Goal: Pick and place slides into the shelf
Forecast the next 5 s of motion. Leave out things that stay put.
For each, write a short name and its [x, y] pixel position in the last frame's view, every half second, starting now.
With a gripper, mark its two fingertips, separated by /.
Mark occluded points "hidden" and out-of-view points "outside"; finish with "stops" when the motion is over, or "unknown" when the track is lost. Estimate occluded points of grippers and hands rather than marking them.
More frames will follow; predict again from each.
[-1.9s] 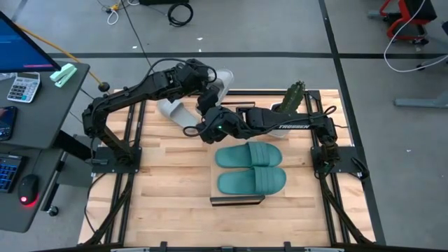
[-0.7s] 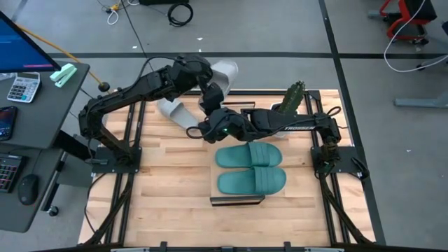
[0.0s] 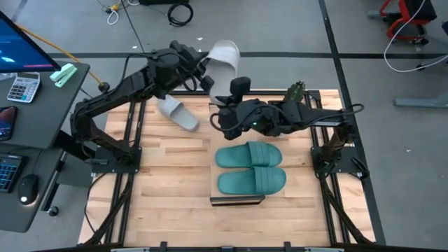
light grey slide: [223, 73] [225, 76] [230, 93] [247, 102] [251, 91] [255, 79] [257, 69] [250, 71] [245, 72] [245, 68] [245, 64]
robot's left gripper: [200, 44]/[203, 47] [213, 53]/[218, 61] [216, 56]/[223, 68] [193, 58]/[199, 69] [185, 69]/[184, 81] [190, 55]/[189, 70] [191, 57]/[188, 75] [195, 60]/[192, 79] [196, 65]/[193, 77] [195, 68]/[194, 72] [196, 62]/[195, 66]
robot's right gripper: [218, 107]/[218, 103] [219, 108]/[219, 104] [223, 109]/[223, 105] [245, 112]/[245, 107] [303, 83]/[303, 77] [315, 82]/[313, 75] [313, 74]/[311, 68] [304, 76]/[302, 70] [298, 78]/[296, 71] [297, 79]/[294, 71] [296, 88]/[288, 65]

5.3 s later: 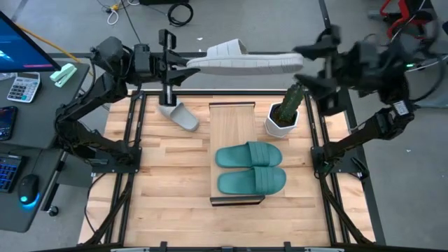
light grey slide: [245, 62] [237, 78] [232, 96] [232, 102] [232, 106] [229, 114] [226, 112] stops
robot's left gripper: [199, 62]/[199, 66] [208, 87]/[208, 90] [206, 98]/[205, 101] [212, 113]/[211, 115] [205, 111]/[205, 113] [204, 121]/[203, 123] [201, 117]/[201, 119] [201, 121]/[201, 123] [199, 116]/[199, 118] [202, 119]/[201, 121] [200, 113]/[200, 115]
robot's right gripper: [297, 76]/[295, 51] [327, 50]/[330, 29] [295, 64]/[300, 44] [294, 54]/[303, 37] [285, 53]/[294, 37] [283, 45]/[292, 32] [283, 43]/[292, 33] [281, 44]/[289, 34] stops

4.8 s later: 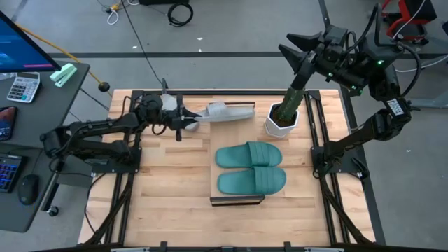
robot's left gripper: [201, 117]/[201, 119] [200, 113]/[200, 115] [200, 110]/[200, 113] [200, 112]/[200, 115] [199, 114]/[199, 118] [200, 118]/[199, 125] [199, 117]/[198, 126] [197, 114]/[196, 124] [196, 113]/[196, 123] [197, 113]/[196, 125] [195, 115]/[194, 127]
robot's right gripper: [280, 46]/[287, 36] [279, 47]/[287, 37] [279, 47]/[287, 37] [279, 47]/[287, 37] [279, 48]/[286, 38] [279, 49]/[286, 39] [278, 50]/[285, 40] [277, 52]/[284, 41] stops

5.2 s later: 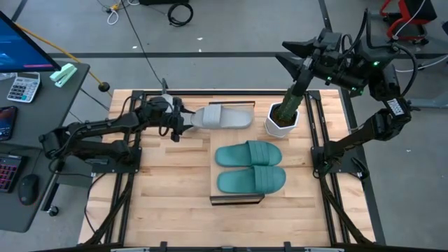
robot's left gripper: [195, 113]/[194, 125] [193, 114]/[192, 126] [171, 97]/[177, 108] [155, 89]/[163, 94] [156, 94]/[163, 96] [156, 97]/[163, 98] [159, 98]/[166, 99] [157, 96]/[164, 97] [159, 103]/[166, 103] [165, 102]/[167, 102] [165, 97]/[165, 97]
robot's right gripper: [276, 55]/[282, 44] [276, 57]/[282, 46] [275, 58]/[282, 46] [273, 67]/[278, 54] [271, 78]/[274, 65] [271, 85]/[273, 71] [271, 89]/[272, 75] stops

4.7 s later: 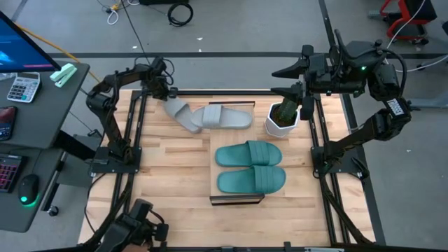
light grey slide: [183, 115] [181, 105] [180, 80] [184, 56] [198, 72] [208, 90] [213, 111] [214, 121] [216, 130] stops
robot's left gripper: [166, 101]/[167, 101] [163, 91]/[163, 91] [154, 69]/[154, 69] [156, 52]/[156, 52] [167, 65]/[167, 65] [179, 92]/[180, 91] [190, 115]/[190, 115] [181, 121]/[181, 121] [185, 129]/[185, 128] [187, 131]/[187, 131] [188, 130]/[189, 130]
robot's right gripper: [271, 90]/[272, 75] [272, 93]/[272, 78] [281, 94]/[281, 81] [286, 102]/[286, 90] [293, 112]/[292, 100] [298, 112]/[296, 100] [300, 113]/[299, 100] stops

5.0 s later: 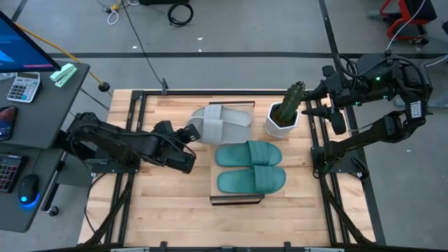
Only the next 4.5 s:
light grey slide: [218, 132] [219, 134] [220, 137] [220, 139] [221, 139] stops
robot's left gripper: [188, 130]/[189, 130] [190, 135]/[190, 135] [190, 141]/[191, 141] [190, 143]/[191, 143] [192, 141]/[193, 141] [195, 145]/[197, 145] [193, 146]/[200, 146] [199, 140]/[209, 140] [203, 137]/[212, 138] [209, 133]/[217, 133]
robot's right gripper: [301, 113]/[300, 101] [301, 113]/[300, 101] [301, 112]/[299, 100] [297, 113]/[295, 101] [293, 114]/[291, 101] [291, 114]/[289, 102] stops

